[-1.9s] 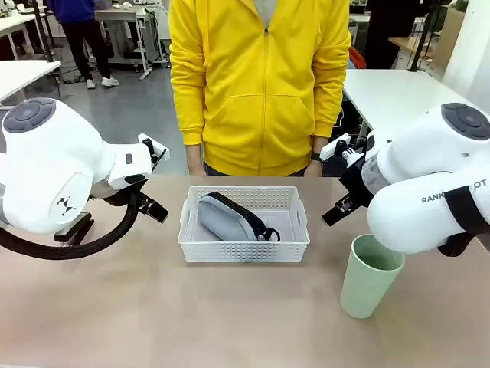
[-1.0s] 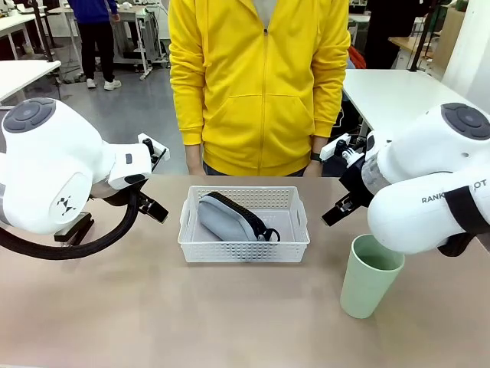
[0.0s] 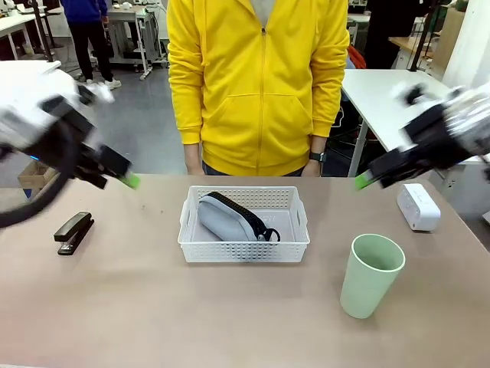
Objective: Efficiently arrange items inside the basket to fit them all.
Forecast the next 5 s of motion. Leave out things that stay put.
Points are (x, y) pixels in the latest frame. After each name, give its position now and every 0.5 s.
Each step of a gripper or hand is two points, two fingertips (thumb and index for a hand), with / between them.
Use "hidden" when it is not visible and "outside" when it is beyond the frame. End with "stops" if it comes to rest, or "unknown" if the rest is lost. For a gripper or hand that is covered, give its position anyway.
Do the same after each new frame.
gray zippered pouch: (234, 220) (234, 220) (234, 220) (259, 199) (271, 209) (277, 216) stops
hand on the left: (204, 179)/(198, 187) (211, 173)/(204, 179) (221, 192)/(211, 208) (248, 146)/(238, 163) (265, 166)/(257, 183) (258, 177)/(253, 193) (217, 176)/(212, 188) (187, 176)/(181, 186) (175, 177)/(170, 186) (175, 177)/(170, 186) (186, 176)/(181, 186)
hand on the right: (302, 179)/(307, 188) (292, 168)/(295, 174) (222, 203)/(240, 209) (245, 173)/(260, 176) (264, 191)/(278, 194) (278, 197)/(290, 201) (284, 185)/(291, 192) (284, 179)/(289, 188) stops
robot's left gripper: (137, 186)/(108, 185) outside outside outside outside stops
robot's right gripper: (378, 186)/(354, 186) outside outside outside outside outside outside outside outside outside/(464, 173) outside/(455, 182)

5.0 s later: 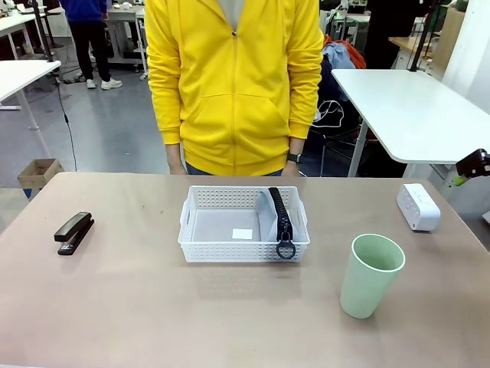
white power strip: (418, 207) (418, 207) (418, 207) (418, 207) (418, 207) (418, 207) (418, 207) (418, 207) (417, 205) (416, 197) (416, 165)
hand on the left: (186, 176)/(181, 186) (206, 176)/(201, 186) (207, 176)/(202, 186) (190, 176)/(185, 185) (193, 175)/(187, 185) (194, 175)/(189, 184) (195, 175)/(190, 184) (197, 175)/(192, 184) stops
hand on the right: (282, 179)/(286, 189) (299, 179)/(303, 189) (304, 180)/(309, 189) (287, 178)/(291, 188) stops
robot's right gripper: outside/(455, 182) outside/(454, 183) (450, 173)/(414, 177) (444, 174)/(409, 174) (440, 181)/(407, 182) (433, 201)/(400, 202) (429, 206)/(397, 206) (426, 210)/(404, 210) (424, 212)/(407, 212) (426, 203)/(408, 204) (427, 165)/(411, 160)

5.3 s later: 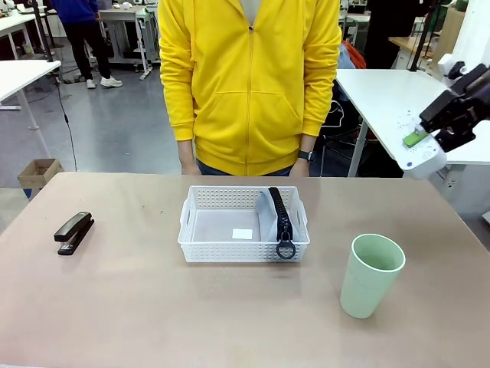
white power strip: (416, 146) (396, 143) (367, 138) (269, 143) (241, 188) (240, 205) (235, 209) (234, 214) (231, 221) stops
robot's right gripper: (414, 156)/(405, 145) (413, 159)/(404, 147) (376, 151)/(363, 139) (280, 151)/(258, 141) (252, 191)/(232, 193) (249, 209)/(237, 215) (244, 211)/(232, 217) (240, 211)/(226, 220) (241, 220)/(227, 229) (239, 222)/(226, 230) (242, 218)/(222, 231)

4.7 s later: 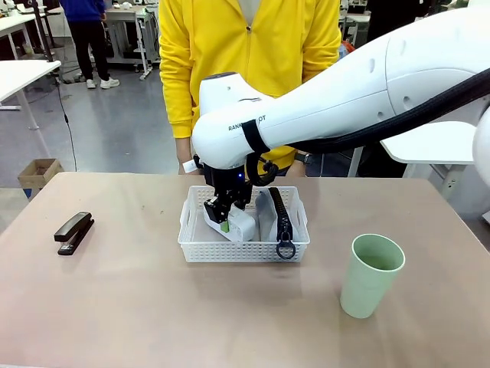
white power strip: (230, 221) (230, 221) (230, 221) (230, 221) (230, 221) (230, 221) (230, 221) (241, 221) (254, 221) stops
hand on the left: (198, 175)/(192, 184) (201, 175)/(195, 184) (203, 174)/(198, 183) (206, 172)/(202, 181) (209, 168)/(206, 178) (212, 165)/(210, 175) (213, 175)/(205, 192) (229, 193)/(221, 210) (240, 193)/(237, 206) (220, 157)/(220, 165) (197, 167)/(195, 175)
hand on the right: (286, 179)/(290, 188) (287, 179)/(292, 188) (287, 177)/(292, 187) (282, 173)/(286, 183) (276, 169)/(279, 179) (270, 164)/(272, 174) (241, 166)/(244, 186) (228, 176)/(233, 204) (233, 172)/(242, 203) (245, 149)/(242, 161) (262, 164)/(263, 174)
robot's right gripper: (241, 218)/(222, 230) (243, 214)/(219, 229) (262, 185)/(238, 193) (271, 178)/(249, 182) (271, 178)/(249, 182) (294, 165)/(272, 160) (416, 172)/(406, 145) (441, 200)/(443, 168) (449, 192)/(453, 159) stops

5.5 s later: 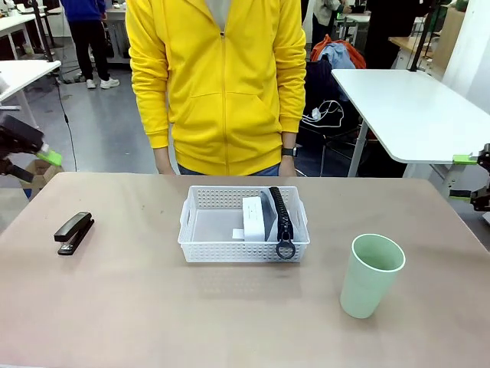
black stapler: (74, 233) (74, 233) (74, 233) (74, 233) (74, 233) (74, 233) (73, 233) (68, 233) (59, 225) (28, 209) (16, 208)
hand on the left: (175, 176)/(169, 186) (175, 177)/(169, 186) (178, 177)/(172, 186) (197, 177)/(191, 186) (203, 177)/(198, 186) stops
hand on the right: (279, 179)/(283, 188) (279, 179)/(284, 189) (280, 180)/(285, 189) (291, 179)/(296, 189) (297, 179)/(302, 189) stops
robot's left gripper: (58, 165)/(32, 179) (73, 193)/(38, 188) (74, 191)/(39, 186) (80, 210)/(47, 204) (92, 233)/(60, 229) (89, 234)/(57, 229) (79, 236)/(71, 235) (81, 236)/(68, 234) (73, 231)/(60, 230) (41, 197)/(28, 200) (28, 203)/(16, 207)

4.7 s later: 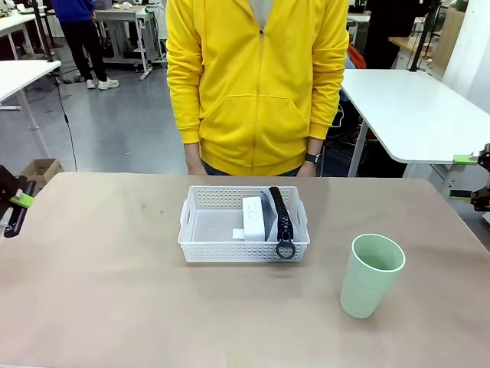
black stapler: (15, 208) (18, 209) (90, 213) (163, 218) (220, 223) (214, 229) (216, 229) (217, 229) (217, 229) (221, 229) (237, 229)
hand on the left: (206, 176)/(201, 186) (206, 176)/(201, 186) outside outside outside outside outside outside (212, 173)/(206, 182) (217, 187)/(210, 206) (229, 205)/(224, 222)
hand on the right: (297, 179)/(302, 189) (296, 179)/(301, 189) (296, 179)/(301, 189) (296, 179)/(300, 189) (296, 179)/(300, 189) (296, 179)/(300, 189) (296, 179)/(300, 189) (296, 179)/(300, 189) (267, 175)/(271, 181) (207, 202)/(213, 216) (223, 219)/(232, 238)
robot's left gripper: (28, 203)/(17, 206) (31, 204)/(19, 208) (98, 181)/(87, 181) (216, 194)/(206, 190) (227, 229)/(219, 223) (223, 234)/(214, 228) (229, 234)/(209, 220) (229, 231)/(206, 215) (181, 176)/(159, 169) (29, 155)/(21, 172) (6, 191)/(16, 214)

